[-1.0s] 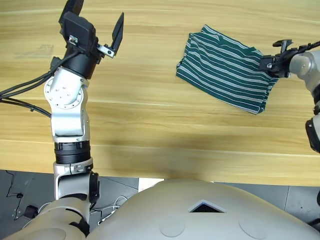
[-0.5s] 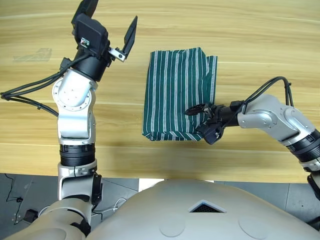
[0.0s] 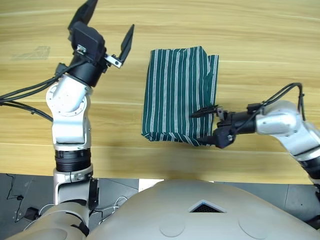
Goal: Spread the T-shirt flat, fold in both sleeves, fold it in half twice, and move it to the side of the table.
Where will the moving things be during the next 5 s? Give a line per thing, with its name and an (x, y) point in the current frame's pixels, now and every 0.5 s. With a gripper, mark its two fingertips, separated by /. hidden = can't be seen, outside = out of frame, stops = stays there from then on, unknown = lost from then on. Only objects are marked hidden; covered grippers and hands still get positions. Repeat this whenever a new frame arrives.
green striped T-shirt: (179, 95) (179, 95) (179, 95) (179, 95) (178, 98) (174, 105) (170, 112) (169, 112) (167, 103) (165, 97) (162, 96)
left gripper: (98, 0)/(134, 24) (122, 76)/(129, 101) (138, 104)/(136, 120) (150, 118)/(144, 130) (153, 121)/(149, 131) (149, 134)/(147, 141) (146, 147)/(145, 151) (141, 141)/(140, 144) (135, 107)/(135, 110) (121, 72)/(127, 75) (101, 42)/(117, 47)
right gripper: (190, 116)/(195, 140) (216, 82)/(205, 115) (216, 106)/(213, 130) (208, 121)/(211, 139) (200, 123)/(202, 140) (204, 128)/(205, 139) (209, 133)/(209, 139) (210, 118)/(210, 121) (200, 88)/(200, 91) (185, 73)/(185, 79) (171, 68)/(169, 81)

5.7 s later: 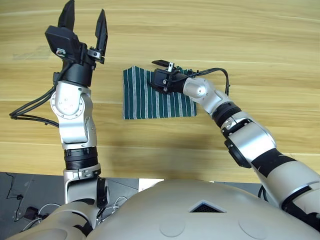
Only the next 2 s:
green striped T-shirt: (159, 94) (210, 92) (261, 90) (302, 88) (302, 88)
left gripper: (73, 0)/(103, 8) (74, 9)/(103, 15) (75, 17)/(103, 21) (81, 25)/(108, 27) (102, 28)/(128, 33)
right gripper: (151, 62)/(148, 83) (212, 40)/(209, 53) (272, 18)/(271, 24) (309, 6)/(304, 6) (266, 32)/(239, 32)

